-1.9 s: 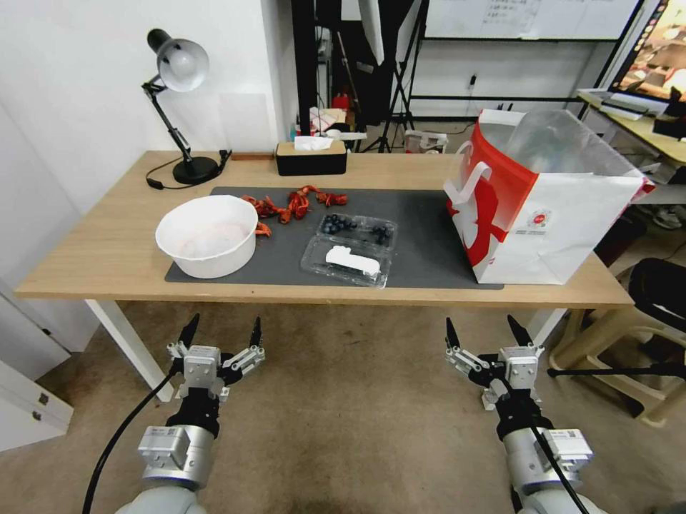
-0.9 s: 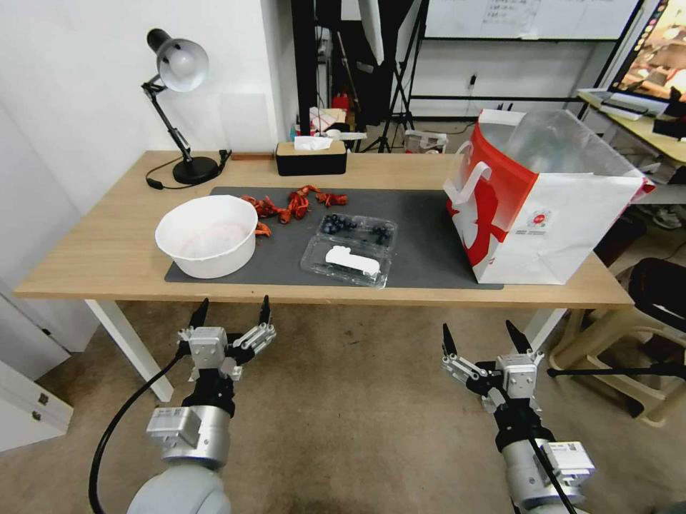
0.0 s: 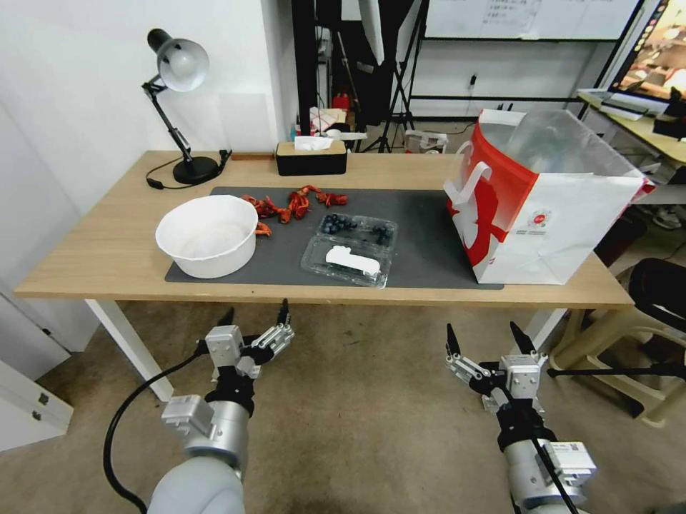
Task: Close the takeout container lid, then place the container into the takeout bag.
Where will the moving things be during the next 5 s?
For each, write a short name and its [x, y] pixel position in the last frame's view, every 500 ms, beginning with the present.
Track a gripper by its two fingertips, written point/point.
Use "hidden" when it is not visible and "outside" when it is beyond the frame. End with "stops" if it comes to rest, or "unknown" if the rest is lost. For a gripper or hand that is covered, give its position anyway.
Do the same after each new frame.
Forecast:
robot's left gripper: [235, 308]/[286, 300] [284, 299]/[321, 282] [305, 259]/[332, 238] [317, 242]/[344, 225] [303, 248]/[333, 234] [301, 253]/[331, 239] [304, 260]/[333, 245] [316, 263]/[347, 250] [320, 268]/[352, 256] [324, 268]/[355, 256] [276, 257]/[311, 246]
robot's right gripper: [510, 324]/[449, 326] [508, 327]/[448, 329] [509, 332]/[449, 333] [505, 336]/[446, 338] [505, 338]/[446, 340] [504, 339]/[446, 341] [504, 339]/[446, 342] [507, 339]/[448, 341] [509, 339]/[450, 340] [510, 339]/[451, 341] [509, 334]/[449, 336]

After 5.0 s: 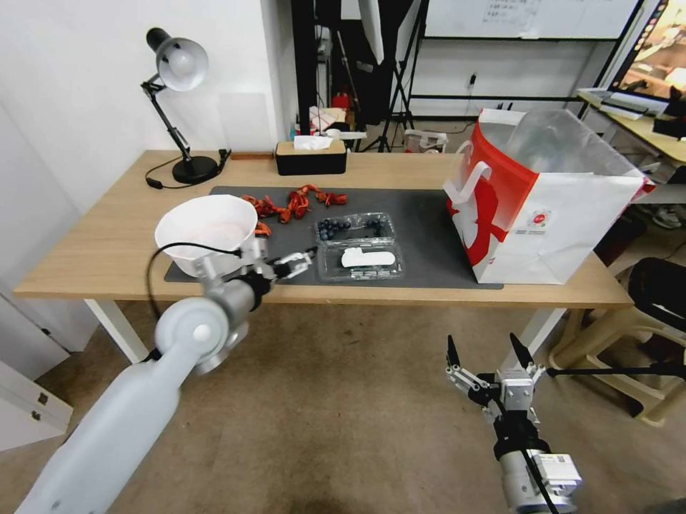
robot's left gripper: [276, 257]/[311, 246] [213, 271]/[262, 272] [203, 305]/[253, 304] [208, 309]/[257, 310] [262, 297]/[301, 292] [306, 267]/[333, 249] [318, 265]/[347, 249] [317, 272]/[347, 256] [327, 271]/[354, 251] [327, 255]/[350, 230] [333, 233]/[351, 204]
robot's right gripper: [509, 334]/[449, 336] [516, 320]/[454, 321] [513, 319]/[451, 321] [513, 318]/[451, 319] [507, 315]/[448, 316] [503, 318]/[445, 319] [505, 321]/[447, 322] [505, 322]/[446, 324] [508, 323]/[448, 325] [506, 324]/[446, 326] [503, 326]/[443, 329]

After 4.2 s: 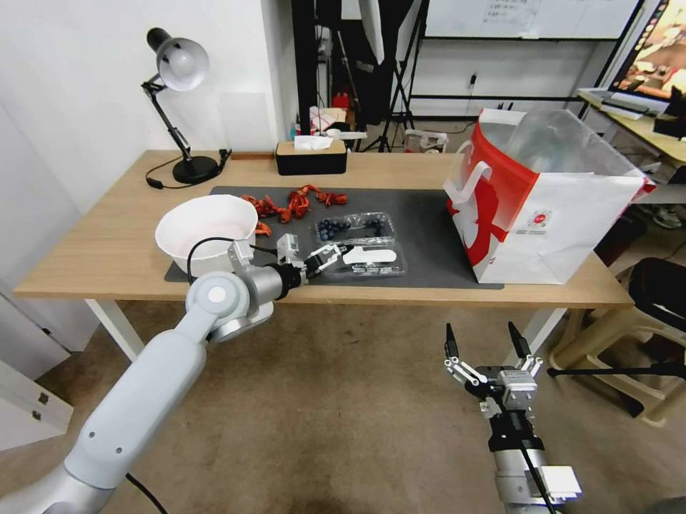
clear plastic clamshell container of blueberries: [359, 244] [360, 237] [360, 230] [358, 223] [357, 221] [357, 222] [357, 224] [356, 226] stops
robot's left gripper: [327, 269]/[353, 248] [328, 245]/[348, 218] [337, 228]/[354, 198] [341, 216]/[360, 189] [337, 214]/[358, 195] [336, 212]/[345, 206] [337, 212]/[337, 212] [332, 214]/[332, 214] [331, 217]/[331, 217] stops
robot's right gripper: [508, 324]/[448, 325] [505, 325]/[445, 328] [504, 325]/[444, 328] [507, 325]/[446, 328] [510, 325]/[450, 328] [509, 326]/[449, 328] [510, 326]/[449, 328] [513, 315]/[455, 314] [497, 269]/[453, 263] [474, 255]/[439, 245] [446, 252]/[414, 240]

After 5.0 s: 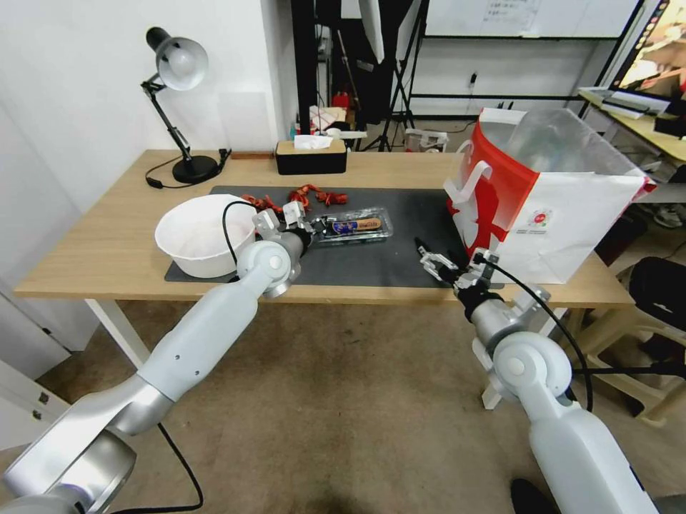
robot's right gripper: [446, 252]/[414, 240] [437, 254]/[402, 246] [433, 253]/[399, 245] [426, 235]/[393, 227] [416, 225]/[383, 219] [403, 227]/[371, 223] [398, 221]/[366, 218] [391, 221]/[359, 218] [386, 229]/[354, 227] [373, 233]/[342, 232] [367, 234]/[348, 233]

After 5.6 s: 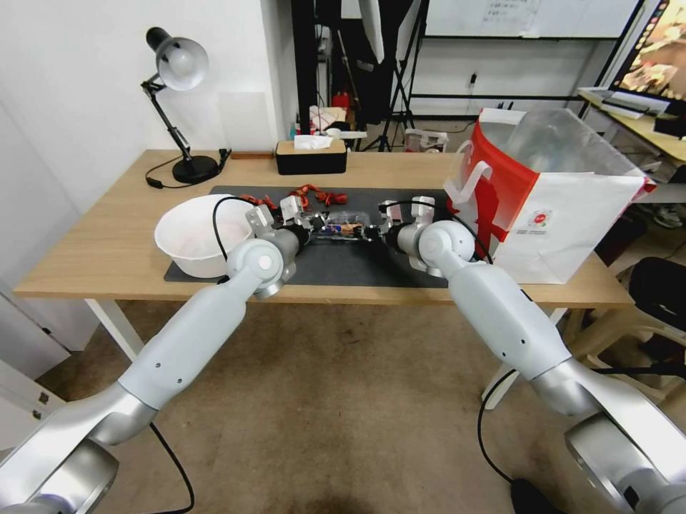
clear plastic clamshell container of blueberries: [337, 227] [341, 224] [344, 220] [348, 206] [367, 169] [427, 114] [501, 99] [543, 126] [586, 153] hidden hidden
robot's left gripper: [328, 211]/[328, 211] [301, 195]/[301, 194] [261, 207]/[273, 205] [209, 248]/[246, 244] [185, 267]/[229, 259] [180, 277]/[225, 269] [197, 288]/[240, 280] [217, 289]/[260, 283] [221, 289]/[265, 284] stops
robot's right gripper: [361, 233]/[357, 233] [367, 231]/[366, 231] [370, 222]/[369, 222] [374, 203]/[373, 203] [388, 169]/[387, 169] [460, 103]/[460, 102] [591, 83]/[590, 81] [672, 122]/[671, 120] [660, 145]/[654, 136] [665, 151]/[644, 120] [626, 140]/[584, 121]

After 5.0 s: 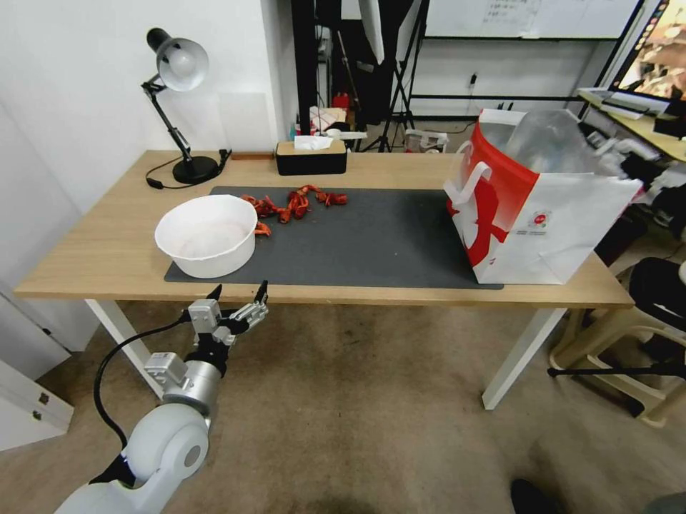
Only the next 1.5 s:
robot's left gripper: [223, 285]/[266, 281] [210, 283]/[255, 281] [209, 292]/[255, 294] [215, 310]/[259, 314]
robot's right gripper: [626, 140]/[584, 121] [586, 191]/[524, 197] [551, 298]/[495, 299] [537, 321]/[487, 318]

